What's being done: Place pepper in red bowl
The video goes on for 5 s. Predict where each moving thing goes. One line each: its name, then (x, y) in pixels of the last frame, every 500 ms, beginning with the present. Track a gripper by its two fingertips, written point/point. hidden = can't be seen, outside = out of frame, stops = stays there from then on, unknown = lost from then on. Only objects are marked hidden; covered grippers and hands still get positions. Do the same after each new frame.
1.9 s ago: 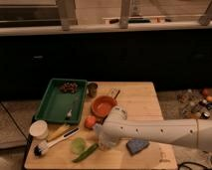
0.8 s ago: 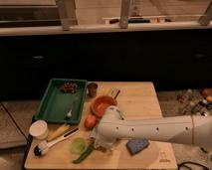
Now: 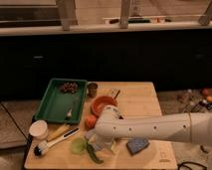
green pepper: (92, 154) (95, 153) (96, 155) (98, 156) (99, 157) (99, 157) (102, 156) (103, 153) (103, 149) (104, 146) (104, 142)
robot's right gripper: (111, 153)/(88, 144) (112, 154)/(88, 148) (111, 156)/(87, 153) (104, 156)/(89, 155) (98, 155)/(96, 154) (98, 154)/(96, 154) (100, 153)/(98, 153) (106, 149)/(104, 149) (108, 146)/(106, 146) (109, 146)/(108, 146) (110, 146)/(108, 145)

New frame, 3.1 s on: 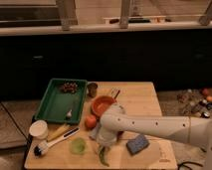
green pepper: (102, 155) (103, 152) (103, 148) (104, 145) (104, 141) (105, 138) (106, 134) (106, 131) (107, 127) (107, 124) (108, 120)
robot's right gripper: (101, 152)/(100, 152) (106, 148)/(105, 148) (108, 146)/(107, 146) (109, 146)/(108, 145) (110, 146)/(108, 145) (109, 139)/(107, 139) (107, 135)/(106, 134) (106, 130)/(104, 129) (105, 126)/(104, 126) (106, 122)/(104, 122) (105, 117)/(104, 117)

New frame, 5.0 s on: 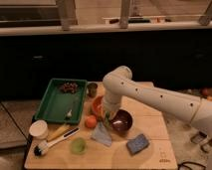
green pepper: (108, 120) (107, 120) (107, 119) (107, 118) (106, 117) (106, 117) (105, 116) (105, 115) (105, 114) stops
robot's right gripper: (105, 117)/(104, 117) (105, 113)/(103, 113) (102, 111)/(101, 111) (100, 111)/(99, 110) (100, 110)/(99, 110) (101, 110)/(99, 110) (101, 110)/(99, 110) (101, 110)/(100, 110) (102, 110)/(100, 109) stops

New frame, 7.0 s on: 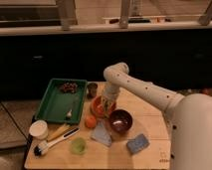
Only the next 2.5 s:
robot's right gripper: (105, 107)/(101, 106) (110, 109)/(97, 102) (113, 109)/(94, 100) (114, 106)/(94, 96) (116, 104)/(96, 94) (116, 105)/(96, 94)

